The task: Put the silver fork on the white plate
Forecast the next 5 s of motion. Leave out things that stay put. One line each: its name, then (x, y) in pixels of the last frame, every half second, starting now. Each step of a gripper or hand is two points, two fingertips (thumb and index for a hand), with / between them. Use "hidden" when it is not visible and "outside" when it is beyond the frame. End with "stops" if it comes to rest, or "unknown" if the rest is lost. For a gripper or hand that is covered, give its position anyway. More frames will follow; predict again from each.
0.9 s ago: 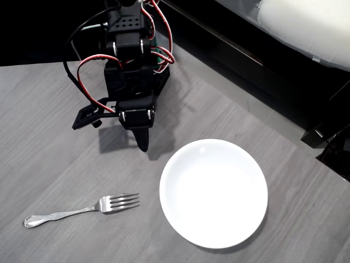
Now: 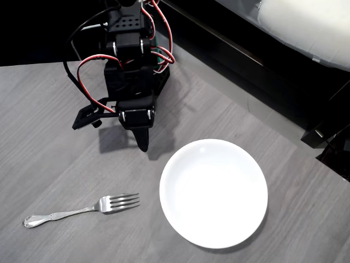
silver fork: (81, 210) (81, 210) (81, 210) (81, 210) (81, 210) (81, 210) (81, 210) (82, 211) (83, 212) (83, 212) (88, 231)
gripper: (145, 149)/(145, 149) (179, 137)/(179, 137) (190, 128)/(190, 128) (147, 148)/(149, 151) (112, 156)/(112, 156) (101, 188)/(103, 210) (101, 192)/(104, 217) (103, 197)/(107, 220) (105, 197)/(108, 214) (105, 197)/(107, 207) (96, 191)/(96, 193)

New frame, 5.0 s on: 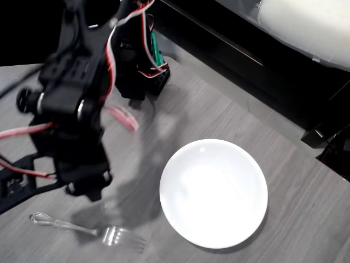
silver fork: (88, 231) (85, 242) (78, 231) (61, 231) (59, 231) (62, 225) (71, 222) (71, 222) (72, 221) (73, 221) (74, 230)
human hand: outside (26, 173)/(7, 192) (44, 220)/(34, 236) (5, 142)/(0, 152) (26, 87)/(14, 101) stops
gripper: (96, 191)/(96, 193) (91, 193)/(91, 193) (104, 202)/(104, 202) (94, 208)/(97, 229) (80, 221)/(80, 244) (79, 225)/(79, 242) (81, 219)/(81, 219) (88, 220)/(88, 239) (95, 215)/(96, 236) (96, 214)/(97, 235) (99, 215)/(100, 230)

